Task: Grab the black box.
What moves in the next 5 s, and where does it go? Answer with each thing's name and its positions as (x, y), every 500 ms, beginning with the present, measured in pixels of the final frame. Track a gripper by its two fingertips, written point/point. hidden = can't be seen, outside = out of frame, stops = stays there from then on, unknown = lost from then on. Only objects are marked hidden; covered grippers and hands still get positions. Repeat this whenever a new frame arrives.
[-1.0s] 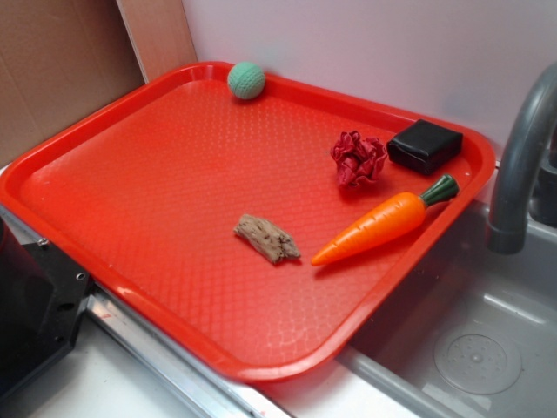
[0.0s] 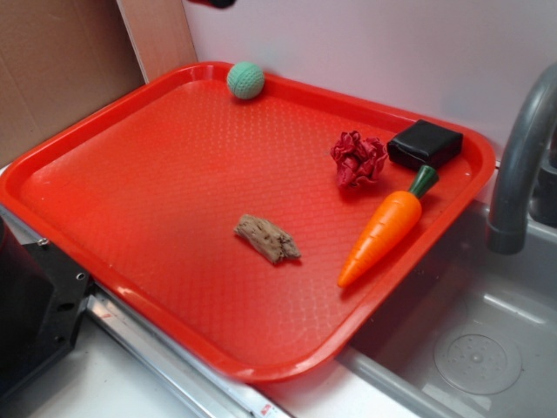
black box: (425, 146) (425, 146) (425, 146) (425, 146) (425, 146) (425, 146) (426, 147) (416, 146) (362, 140) stops
orange toy carrot: (387, 226) (389, 227) (390, 228) (390, 228) (390, 228) (390, 228) (390, 228) (367, 242) (255, 312) (260, 309) (265, 306)
crumpled red paper: (358, 159) (358, 159) (358, 159) (358, 159) (358, 159) (358, 159) (358, 159) (346, 167) (287, 207) (284, 220) (280, 233)
brown piece of wood: (267, 239) (267, 239) (267, 239) (267, 239) (267, 239) (267, 239) (267, 239) (265, 239) (254, 244) (248, 246) (242, 249)
robot's right gripper: outside/(221, 1) outside (286, 57)/(333, 75) (358, 117)/(403, 137) (392, 137)/(437, 157) (391, 134)/(436, 153) (436, 146)/(488, 166) (421, 151)/(472, 181) (319, 179)/(369, 202) (317, 176)/(354, 195) (315, 140)/(365, 158)

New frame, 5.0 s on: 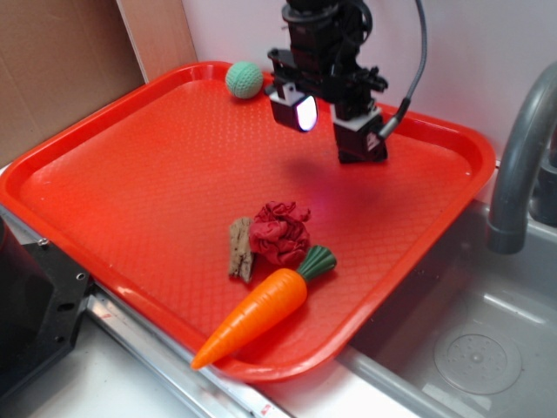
black box: (361, 138) (357, 137) (353, 136) (347, 134) (340, 130) (337, 126) (334, 123) (330, 124) (334, 124) stops
robot's right gripper: (315, 140)/(365, 158) (338, 131)/(405, 134) (337, 136)/(401, 137) (287, 175)/(350, 181) (285, 165)/(350, 173) (301, 121)/(365, 129) (293, 129)/(352, 138) (309, 135)/(348, 144) (292, 82)/(338, 108) (305, 89)/(352, 107) (328, 122)/(369, 142)

